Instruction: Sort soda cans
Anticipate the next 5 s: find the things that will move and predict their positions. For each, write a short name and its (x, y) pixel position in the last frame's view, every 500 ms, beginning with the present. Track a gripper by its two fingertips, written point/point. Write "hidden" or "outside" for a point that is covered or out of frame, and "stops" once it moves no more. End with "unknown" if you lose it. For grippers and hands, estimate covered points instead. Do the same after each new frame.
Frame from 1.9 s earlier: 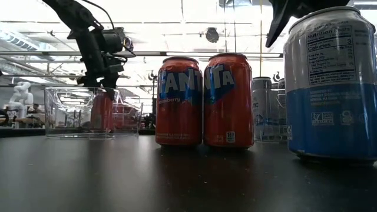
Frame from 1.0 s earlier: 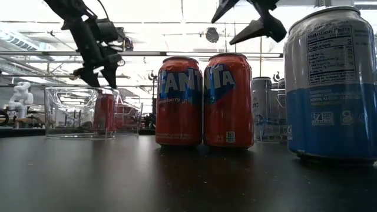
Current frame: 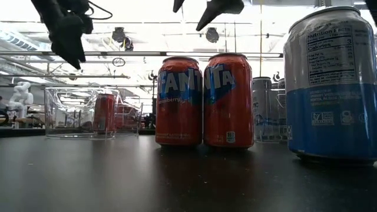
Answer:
robot's left gripper: (80, 68)/(84, 60) (70, 45)/(67, 25) (42, 26)/outside (48, 14)/outside (70, 21)/outside (120, 38)/(122, 15) (150, 23)/outside (171, 32)/(161, 3) (174, 58)/(165, 35) (183, 53)/(177, 29) (185, 58)/(181, 36)
robot's right gripper: (176, 16)/(197, 32) (169, 25)/(195, 41) (170, 30)/(195, 47) (176, 34)/(200, 50) (182, 28)/(206, 43) outside/(228, 7) outside outside outside outside outside

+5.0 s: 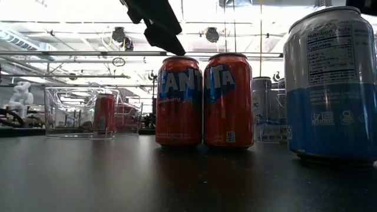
red Fanta can: (179, 102) (179, 102) (179, 102) (170, 79) (131, 50) (125, 62) (126, 90) (132, 106) (135, 110) (134, 112) (131, 113)
red Fanta can: (104, 114) (104, 114) (104, 114) (104, 114) (104, 114) (104, 114) (105, 114) (110, 114) (112, 114) (111, 114) (108, 114)
clear plastic bin: (92, 112) (92, 112) (92, 112) (92, 112) (92, 112) (92, 112) (94, 112) (108, 113) (116, 113) stops
robot's left gripper: (185, 58)/(181, 36) (184, 93)/(179, 79) (181, 98)/(181, 85) (175, 82)/(174, 61) (130, 44)/(126, 23) (127, 59)/(128, 52) (126, 87)/(130, 82) (131, 102)/(138, 100) (132, 103)/(140, 101) (133, 103)/(134, 104) (130, 105)/(132, 108)
robot's right gripper: outside outside/(312, 0) outside/(312, 0) outside outside/(311, 0) outside/(295, 6) outside/(277, 19) outside/(272, 24) stops

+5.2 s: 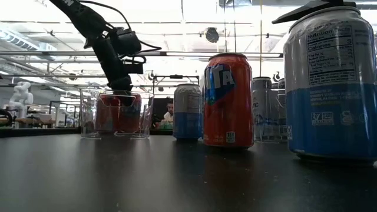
robot's left gripper: (130, 104)/(132, 108) (130, 104)/(133, 108) (130, 104)/(133, 108) (130, 102)/(133, 107) (128, 82)/(133, 88) (130, 64)/(142, 48) (168, 35)/outside (201, 48)/(228, 16) (207, 66)/(237, 35) (213, 84)/(245, 61) (211, 110)/(244, 97)
robot's right gripper: outside/(271, 23) outside/(271, 22) outside/(271, 22) outside/(269, 18) outside/(269, 18) outside/(269, 19) outside/(283, 18) outside/(291, 22) outside/(298, 17) outside/(298, 18) outside/(299, 21)

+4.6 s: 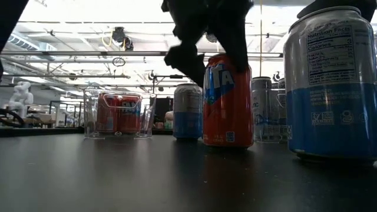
red Fanta can: (228, 101) (227, 101) (224, 101) (189, 72) (156, 39) (138, 48) (132, 85) (132, 101) (132, 111) (130, 113) (130, 114)
robot's left gripper: (212, 94)/(244, 74) (211, 110)/(244, 97) (213, 108)/(240, 98) (187, 83)/(211, 70) (138, 34)/(153, 27) (128, 49)/(136, 52) (130, 93)/(138, 93) (129, 110)/(138, 108) (128, 111)/(137, 109) (127, 111)/(138, 109) (130, 103)/(141, 100)
robot's right gripper: outside/(298, 19) outside/(299, 21) outside/(299, 21) outside/(299, 21) outside/(299, 22) outside/(289, 28) outside/(276, 37) (256, 4)/(270, 40) stops

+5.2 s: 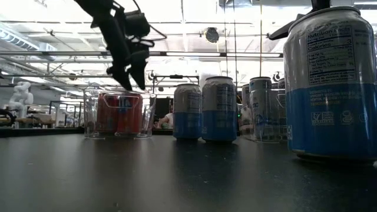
red Fanta can: (130, 114) (130, 114) (130, 114) (130, 114) (128, 114) (121, 113) stops
clear plastic bin: (119, 114) (119, 114) (119, 114) (119, 114) (116, 114) (101, 113) (98, 113) stops
robot's left gripper: (132, 92)/(144, 88) (120, 54)/(130, 43) (91, 63)/(101, 49) (80, 75)/(92, 57) (78, 73)/(88, 54) (76, 74)/(86, 57) (76, 74)/(86, 57) (76, 74)/(85, 57) (84, 70)/(93, 50) (87, 68)/(96, 47) (86, 68)/(96, 47)
robot's right gripper: (256, 3)/(269, 39) outside/(258, 31) outside/(199, 5) (163, 55)/(163, 55) (156, 100)/(156, 100) (130, 90)/(130, 90) (135, 94)/(135, 94) (135, 81)/(135, 81) (217, 22)/(217, 22) (337, 23)/(337, 23) outside

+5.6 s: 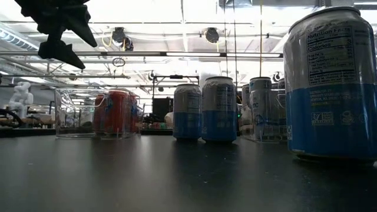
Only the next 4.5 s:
clear plastic bin: hidden hidden hidden hidden hidden (259, 3) (220, 15) (184, 59) (184, 106) (178, 110)
robot's left gripper: (85, 68)/(96, 46) (86, 68)/(97, 45) (87, 67)/(98, 44) (86, 67)/(97, 44) (88, 66)/(98, 42) (88, 65)/(99, 41) (95, 62)/(101, 42) (103, 56)/(109, 37) (103, 56)/(110, 37) (107, 53)/(113, 34)
robot's right gripper: outside outside outside outside outside outside (227, 14)/(227, 14) (200, 73)/(200, 73) (201, 107)/(201, 107) (201, 111)/(201, 111)

